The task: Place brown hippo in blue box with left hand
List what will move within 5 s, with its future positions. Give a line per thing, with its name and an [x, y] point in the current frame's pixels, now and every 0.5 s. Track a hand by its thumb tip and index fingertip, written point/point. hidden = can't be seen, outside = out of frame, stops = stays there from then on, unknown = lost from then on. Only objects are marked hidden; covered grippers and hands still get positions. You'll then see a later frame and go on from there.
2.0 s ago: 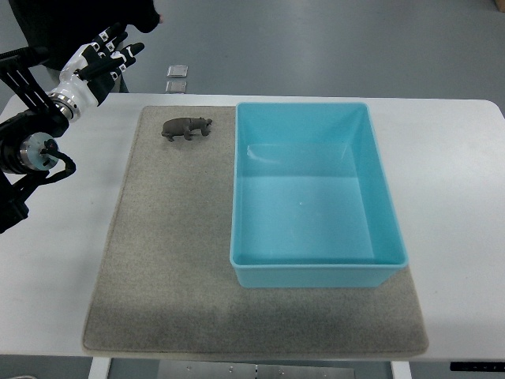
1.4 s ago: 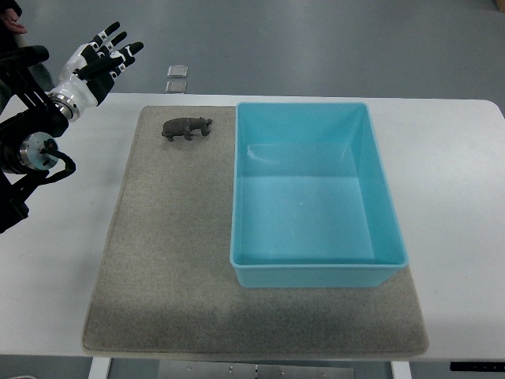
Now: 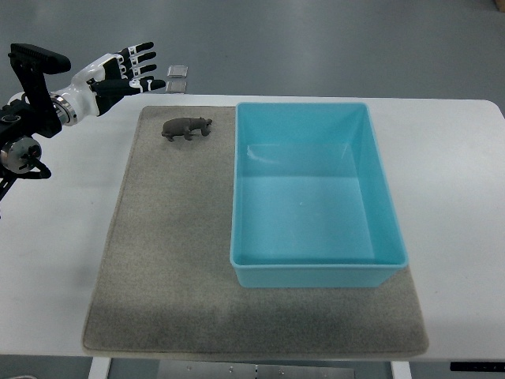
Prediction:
brown toy hippo: [186, 127] [186, 127] [186, 127] [186, 127] [186, 127] [186, 127] [186, 127] [186, 127] [187, 127] [187, 109] [202, 80]
left robot hand: [164, 83]/[152, 44] [161, 91]/[153, 40] [169, 124]/[179, 66] [173, 133]/[184, 81] [177, 143]/[189, 97] [179, 139]/[190, 103] [178, 137]/[189, 110] [178, 137]/[189, 114] [179, 137]/[187, 117] [179, 119]/[188, 99] [190, 92]/[202, 71]

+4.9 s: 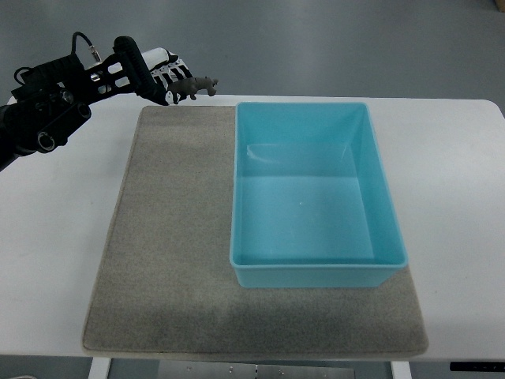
brown toy hippo: [192, 87] [232, 61] [280, 79] [297, 125] [313, 171] [316, 200] [316, 204] stops
left robot hand: [181, 99]/[192, 77] [220, 73]/[233, 50] [266, 90]/[283, 68] [282, 133]/[300, 114] [298, 176]/[318, 160] [302, 205]/[323, 188] [303, 209]/[330, 187] [307, 197]/[341, 161] [302, 140]/[324, 83] [253, 61]/[246, 18] [181, 18]/[159, 0]

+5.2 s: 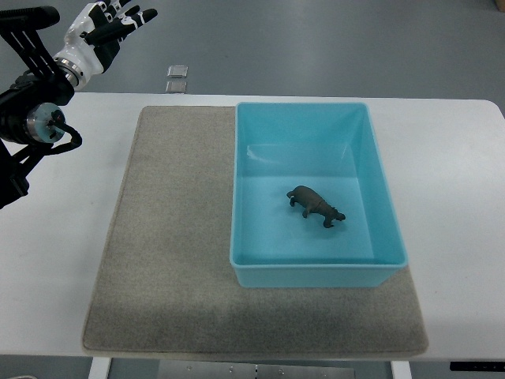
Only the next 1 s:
left robot hand: [156, 12]/[133, 0] [131, 26]/[107, 8] [131, 41]/[110, 24]

